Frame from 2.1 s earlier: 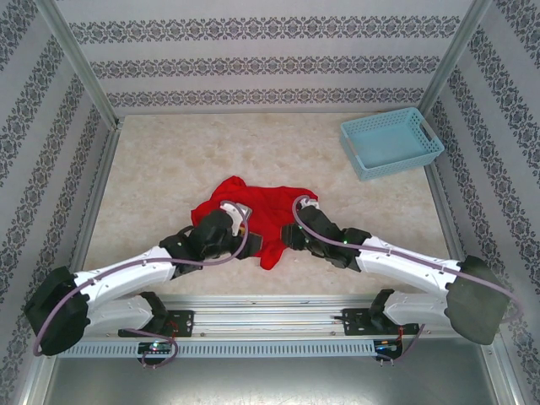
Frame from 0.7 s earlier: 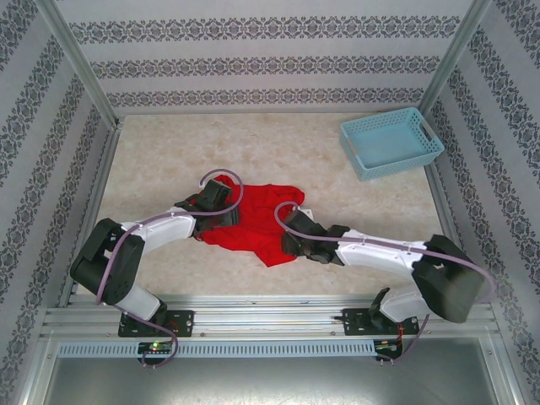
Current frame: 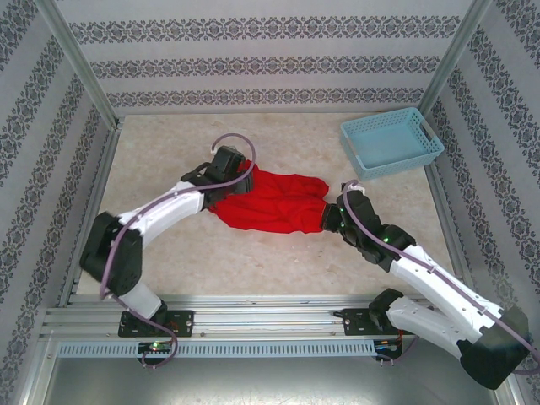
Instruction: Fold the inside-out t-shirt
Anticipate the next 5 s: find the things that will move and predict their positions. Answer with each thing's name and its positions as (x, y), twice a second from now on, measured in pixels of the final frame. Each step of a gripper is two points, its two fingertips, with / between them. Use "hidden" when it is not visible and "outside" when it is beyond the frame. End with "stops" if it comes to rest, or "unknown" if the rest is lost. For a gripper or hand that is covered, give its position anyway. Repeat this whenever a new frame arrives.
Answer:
red t-shirt: (267, 202) (267, 202) (275, 186) (278, 181) (275, 201) (273, 200) (286, 167) (278, 205) (279, 205) (281, 206) (286, 208)
robot's left gripper: (225, 181)/(246, 180) (223, 200)/(239, 199) (232, 167)/(232, 167) (212, 176)/(230, 175) (217, 204)/(234, 201) (239, 191)/(239, 191) (191, 119)/(191, 118) (205, 219)/(225, 218) (223, 215)/(235, 216) (227, 218)/(227, 218) (196, 205)/(196, 205)
robot's right gripper: (327, 210)/(327, 210) (327, 214)/(328, 215) (342, 193)/(342, 193) (343, 192)/(344, 192) (351, 215)/(351, 215) (358, 205)/(358, 205) (385, 144)/(385, 144) (370, 217)/(371, 217) (372, 219)/(372, 219) (380, 211)/(380, 211) (399, 212)/(399, 213)

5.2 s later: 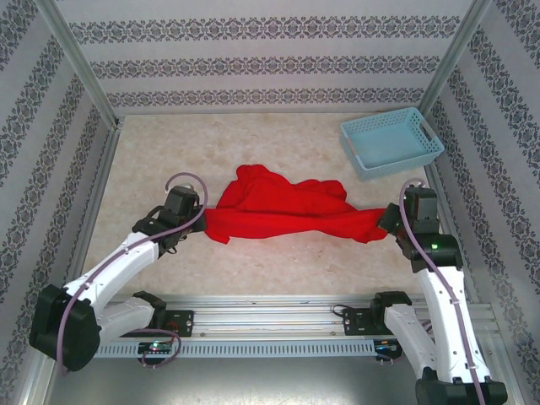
red t-shirt: (288, 208) (307, 176) (300, 187) (294, 192) (298, 181) (291, 184) (280, 191) (270, 198) stops
robot's left gripper: (197, 215)/(197, 215) (168, 129)/(168, 129) (125, 127)/(125, 127) (153, 145)/(154, 145) (116, 151)/(117, 151) (166, 132)/(166, 132) (174, 133)/(193, 130) (179, 197)/(204, 192) (201, 227)/(214, 224) (208, 214)/(208, 214) (187, 190)/(187, 190)
robot's right gripper: (392, 214)/(393, 214) (430, 132)/(430, 132) (479, 119)/(479, 119) (422, 116)/(423, 117) (474, 129)/(474, 129) (361, 87)/(362, 87) (307, 98)/(323, 102) (328, 160)/(350, 166) (338, 225)/(358, 234) (345, 222)/(346, 222) (363, 195)/(364, 195)

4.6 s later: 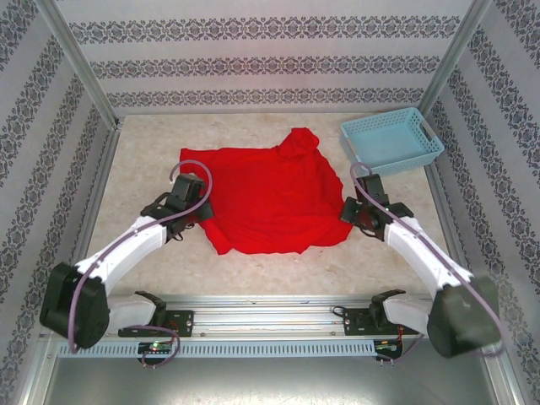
red t-shirt: (267, 197) (267, 197) (273, 209) (273, 209) (273, 209) (273, 209) (273, 209) (272, 209) (272, 208) (269, 207) (275, 199)
robot's left gripper: (204, 207)/(205, 207) (180, 184)/(180, 184) (179, 165)/(198, 159) (210, 194)/(225, 194) (207, 203)/(215, 203) (204, 207)/(205, 207) (194, 195)/(194, 195) (170, 191)/(171, 191) (169, 192)/(170, 192) (163, 187)/(163, 187) (166, 170)/(166, 170)
robot's right gripper: (350, 213)/(350, 213) (367, 185)/(368, 185) (336, 155)/(349, 159) (338, 191)/(358, 197) (334, 220)/(354, 226) (329, 235)/(347, 241) (337, 240)/(343, 242) (333, 231)/(343, 233) (339, 247)/(352, 251) (333, 249)/(338, 251) (372, 197)/(373, 197)

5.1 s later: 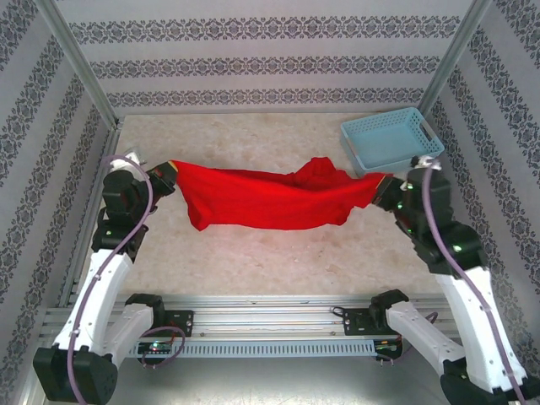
red t-shirt: (277, 197) (286, 198) (305, 191) (296, 204) (298, 192) (284, 149) (267, 98) (257, 97) (262, 158) (269, 186) (268, 199)
robot's left gripper: (172, 164)/(172, 164) (191, 189)/(191, 189) (140, 155)/(140, 155) (173, 156)/(173, 156) (114, 156)/(114, 156) (161, 118)/(161, 118) (130, 63)/(130, 62) (131, 72)/(131, 72) (189, 185)/(189, 185) (172, 233)/(172, 233) (168, 256)/(168, 256)
robot's right gripper: (384, 182)/(384, 182) (391, 174)/(392, 174) (469, 151)/(470, 151) (410, 123)/(411, 123) (479, 139)/(480, 139) (393, 82)/(394, 82) (382, 19)/(382, 20) (358, 41)/(359, 41) (363, 177)/(363, 177) (366, 235)/(366, 235) (368, 255)/(368, 255)

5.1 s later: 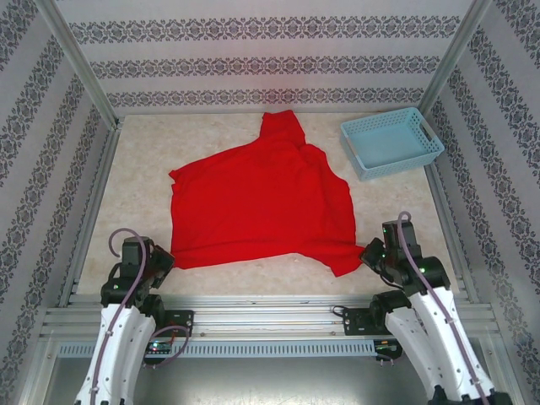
red t-shirt: (267, 202) (262, 195) (262, 191) (262, 189) stops
robot's left gripper: (169, 259)/(170, 259) (166, 235)/(167, 234) (165, 219)/(167, 216) (174, 211)/(192, 198) (186, 232)/(204, 221) (180, 228)/(200, 215) (182, 203)/(203, 191) (184, 205)/(204, 192) (179, 204)/(199, 190) stops
robot's right gripper: (367, 254)/(367, 255) (345, 196)/(346, 196) (319, 157)/(320, 157) (329, 181)/(346, 185) (332, 203)/(346, 212) (346, 205)/(360, 215) (335, 192)/(349, 197) (336, 199)/(350, 203) (345, 202)/(347, 202) stops

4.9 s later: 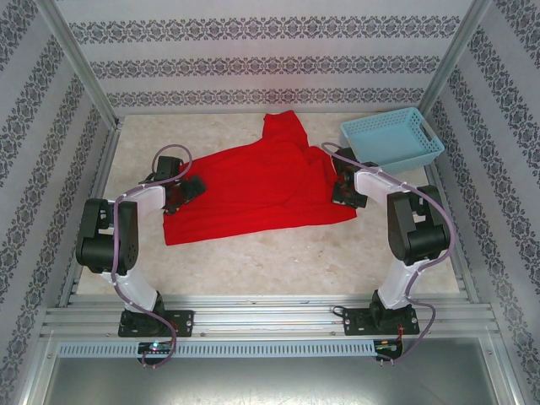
red t-shirt: (262, 186) (262, 185) (263, 184) (264, 184) (265, 185) (270, 208) (272, 213) stops
robot's left gripper: (180, 204)/(200, 189) (179, 204)/(200, 189) (179, 204)/(200, 189) (192, 191)/(216, 177) (193, 220)/(218, 208) (192, 233)/(217, 223) (180, 179)/(204, 168) (182, 183)/(198, 176) (187, 184)/(193, 182) (187, 175)/(187, 175) (177, 176)/(180, 172)
robot's right gripper: (349, 202)/(349, 202) (354, 199)/(355, 199) (357, 200)/(358, 200) (339, 191)/(354, 193) (315, 192)/(331, 193) (322, 230)/(339, 231) (328, 199)/(347, 203) (324, 185)/(342, 188) (314, 176)/(331, 179) (314, 180)/(329, 183) (325, 190)/(339, 193)

